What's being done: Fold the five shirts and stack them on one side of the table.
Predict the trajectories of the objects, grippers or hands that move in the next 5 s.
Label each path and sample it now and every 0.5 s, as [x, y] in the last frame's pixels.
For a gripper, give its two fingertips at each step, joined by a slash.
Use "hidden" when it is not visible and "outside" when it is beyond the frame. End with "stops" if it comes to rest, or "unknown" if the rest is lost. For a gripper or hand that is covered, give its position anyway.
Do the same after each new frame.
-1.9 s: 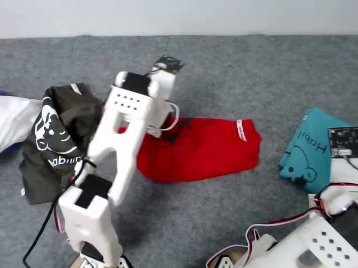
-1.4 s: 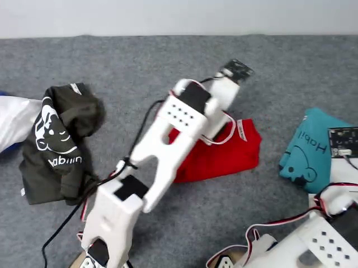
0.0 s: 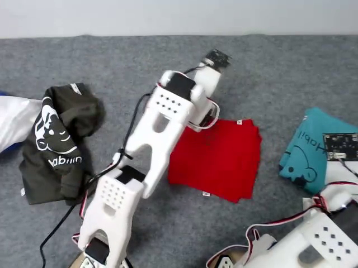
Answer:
red shirt: [214, 156] [214, 156] [214, 156] [214, 156] [214, 156] [214, 156] [214, 156] [215, 154] [219, 149] stops
left gripper: [213, 123]/[196, 121] [104, 118]/[87, 120] [37, 137]/[22, 144] [27, 147]/[13, 155] [31, 149]/[18, 156] stops
right gripper: [318, 216]/[330, 220] [284, 175]/[298, 179] [260, 145]/[274, 146] [258, 135]/[273, 135] [258, 131]/[274, 132] [251, 133]/[268, 135] [252, 137]/[262, 138] [255, 134]/[260, 134] [254, 125]/[260, 126] [248, 124]/[261, 124] [247, 146]/[264, 144]

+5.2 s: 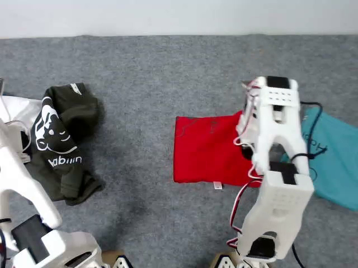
red shirt: [219, 149] [219, 149] [219, 149] [219, 149] [219, 149] [219, 150] [217, 151] [223, 147] [233, 135] [231, 129] [230, 125]
right gripper: [247, 157]/[266, 154] [249, 161]/[267, 156] [250, 164]/[268, 158] [250, 165]/[267, 159] [247, 164]/[264, 158] [239, 161]/[262, 159] [231, 160]/[255, 158] [242, 154]/[255, 150] [259, 135]/[268, 132] [261, 122]/[272, 117] [263, 111]/[278, 110]

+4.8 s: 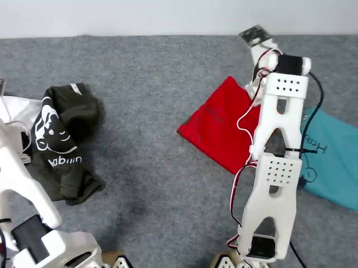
red shirt: [230, 125] [230, 125] [230, 125] [231, 125] [237, 126] [243, 126] [270, 123] [313, 126] [326, 147] [327, 162] [328, 169]
left gripper: [31, 149]/[18, 156] [31, 149]/[18, 156] [31, 149]/[18, 156] [31, 149]/[18, 156] [31, 149]/[18, 156] [31, 149]/[18, 156] [31, 149]/[18, 156] [36, 148]/[23, 155] [43, 145]/[30, 152] stops
right gripper: [262, 114]/[275, 108] [261, 111]/[278, 115] [245, 124]/[265, 127] [241, 139]/[252, 139] [249, 136]/[259, 136] [258, 134]/[266, 133] [285, 129]/[292, 128] [330, 129]/[337, 129] [348, 137]/[355, 137] outside [330, 146]/[344, 147]

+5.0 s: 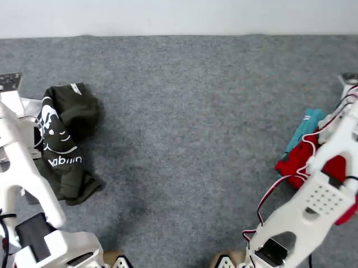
dark olive printed shirt: [60, 146] [60, 146] [60, 146] [61, 145] [64, 138] [114, 108] [177, 132] [136, 146] [111, 155] stops
left gripper: [43, 145]/[30, 152] [45, 145]/[32, 151] [65, 160]/[47, 164] [73, 173]/[60, 174] [78, 155]/[72, 155] [144, 107]/[138, 106] [187, 119]/[181, 116] [110, 145]/[104, 143] [65, 157]/[55, 158] [67, 152]/[49, 155] [67, 157]/[52, 158]
right gripper: [330, 146]/[344, 147] [318, 137]/[334, 139] [299, 159]/[314, 160] [284, 188]/[297, 190] [281, 201]/[293, 204] [293, 207]/[304, 211] [293, 207]/[304, 211] [293, 207]/[304, 211] [293, 207]/[304, 211] [292, 206]/[304, 211] [289, 205]/[300, 209]

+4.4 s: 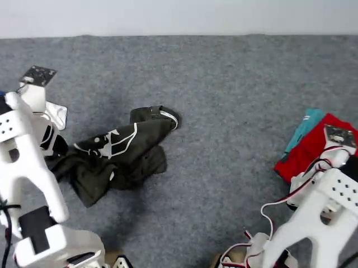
dark olive printed shirt: [110, 155] [110, 155] [110, 155] [110, 155] [107, 156] [104, 157] [101, 158] [101, 158] [101, 157] [105, 152] [116, 146]
left gripper: [67, 151]/[49, 154] [67, 156]/[52, 157] [67, 161]/[55, 161] [67, 166]/[58, 164] [56, 167]/[49, 166] [45, 167]/[39, 168] [35, 167]/[30, 170] [35, 167]/[30, 170] [35, 167]/[30, 169] [39, 162]/[34, 164] [54, 147]/[48, 149]
right gripper: [293, 207]/[304, 211] [289, 205]/[301, 209] [286, 203]/[298, 207] [282, 202]/[295, 205] [247, 183]/[257, 181] [211, 164]/[220, 157] [175, 146]/[183, 132] [144, 154]/[152, 143] [142, 152]/[147, 147] [153, 131]/[158, 127] [169, 112]/[176, 105]

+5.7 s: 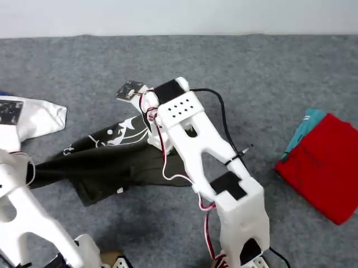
dark olive printed shirt: [119, 157] [119, 158] [119, 159] [118, 158] [119, 156] [135, 147] [154, 127] [180, 111] [188, 133] [190, 151] [193, 158]
left gripper: [34, 176]/[29, 179] [30, 178]/[25, 181] [33, 180]/[28, 183] [33, 180]/[28, 182] [34, 177]/[29, 180] [62, 147]/[56, 148] [70, 94]/[63, 94] [37, 52]/[28, 54] [14, 56]/[6, 58] [16, 75]/[7, 78] [27, 90]/[17, 93]
right gripper: [166, 154]/[177, 142] [176, 176]/[186, 164] [168, 176]/[176, 167] [165, 170]/[171, 165] [172, 160]/[178, 155] [216, 113]/[223, 107] [259, 74]/[268, 68] [313, 74]/[324, 74] [349, 100]/[353, 103] [357, 110]/[357, 115] [355, 107]/[357, 111]

